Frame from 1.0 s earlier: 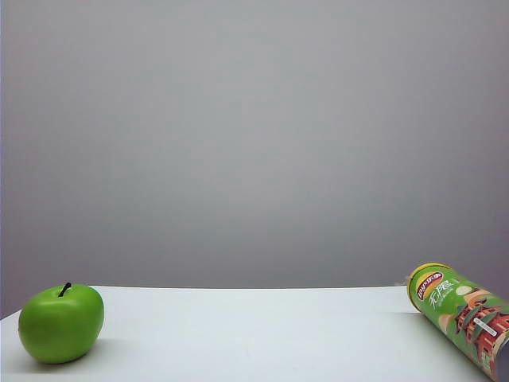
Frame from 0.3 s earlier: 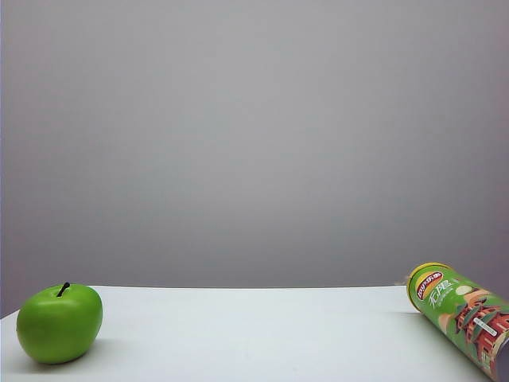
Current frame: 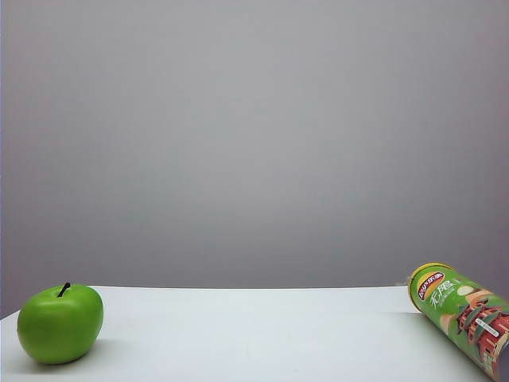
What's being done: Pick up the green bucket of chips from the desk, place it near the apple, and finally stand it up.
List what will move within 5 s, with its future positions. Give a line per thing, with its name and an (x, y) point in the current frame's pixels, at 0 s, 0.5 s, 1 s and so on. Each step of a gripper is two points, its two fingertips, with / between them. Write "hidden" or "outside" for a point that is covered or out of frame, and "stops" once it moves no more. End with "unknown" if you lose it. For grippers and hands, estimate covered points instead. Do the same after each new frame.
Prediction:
green Lay's chip can: (468, 320) (468, 320) (468, 320) (468, 320) (468, 320) (468, 320) (467, 320) (461, 319) (381, 226) (246, 150) (192, 191)
left black gripper: outside (19, 53)/(22, 49) (77, 42)/(81, 38) (117, 58)/(127, 42) (126, 71)/(155, 18) (134, 68)/(161, 19) (131, 68)/(150, 40) (129, 70)/(138, 58) (105, 77)/(112, 70) (100, 61)/(105, 52) (53, 40)/(58, 33)
right black gripper: outside outside (468, 95)/(473, 95) (425, 172)/(442, 172) (414, 237)/(466, 238) (414, 283)/(470, 284) (413, 314)/(469, 306) (401, 302)/(450, 297) (336, 186)/(373, 189) (210, 96)/(234, 104) (157, 132)/(177, 137)

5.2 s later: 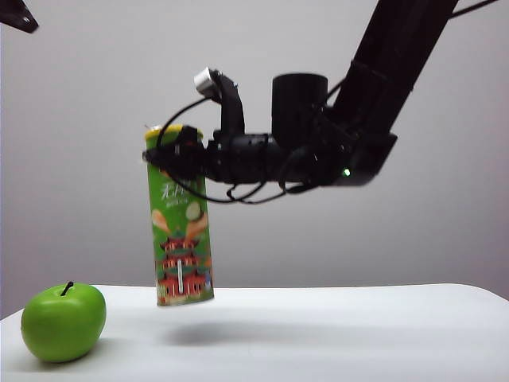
green Lay's chip can: (180, 216) (168, 244) (150, 258) (154, 257) (158, 259) stops
right black gripper: (145, 156)/(165, 159) (132, 176)/(153, 180) (112, 185)/(135, 189) (115, 190)/(139, 192) (130, 197)/(152, 198) (194, 145)/(211, 144) (286, 53)/(296, 49) outside outside outside outside

